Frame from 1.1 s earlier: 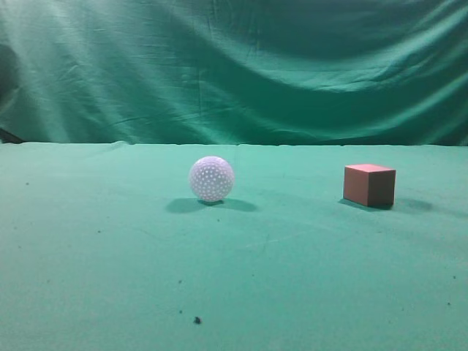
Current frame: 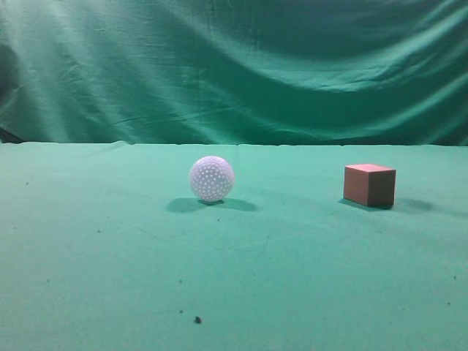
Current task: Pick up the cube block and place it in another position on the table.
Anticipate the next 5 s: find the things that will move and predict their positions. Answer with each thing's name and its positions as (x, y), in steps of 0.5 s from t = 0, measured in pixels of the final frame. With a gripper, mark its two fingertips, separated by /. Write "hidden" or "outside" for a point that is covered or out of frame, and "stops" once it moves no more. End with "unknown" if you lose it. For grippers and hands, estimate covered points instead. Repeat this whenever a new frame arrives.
red cube block: (369, 185) (369, 185) (369, 185) (369, 185) (369, 185) (367, 177) (363, 167) (360, 157) (359, 158) (358, 162) (358, 162)
black robot gripper: outside outside outside outside (381, 133)/(441, 128) (357, 151)/(419, 147) (353, 152)/(401, 149) (349, 153)/(383, 151) (346, 84)/(386, 87) (344, 0)/(396, 7) outside

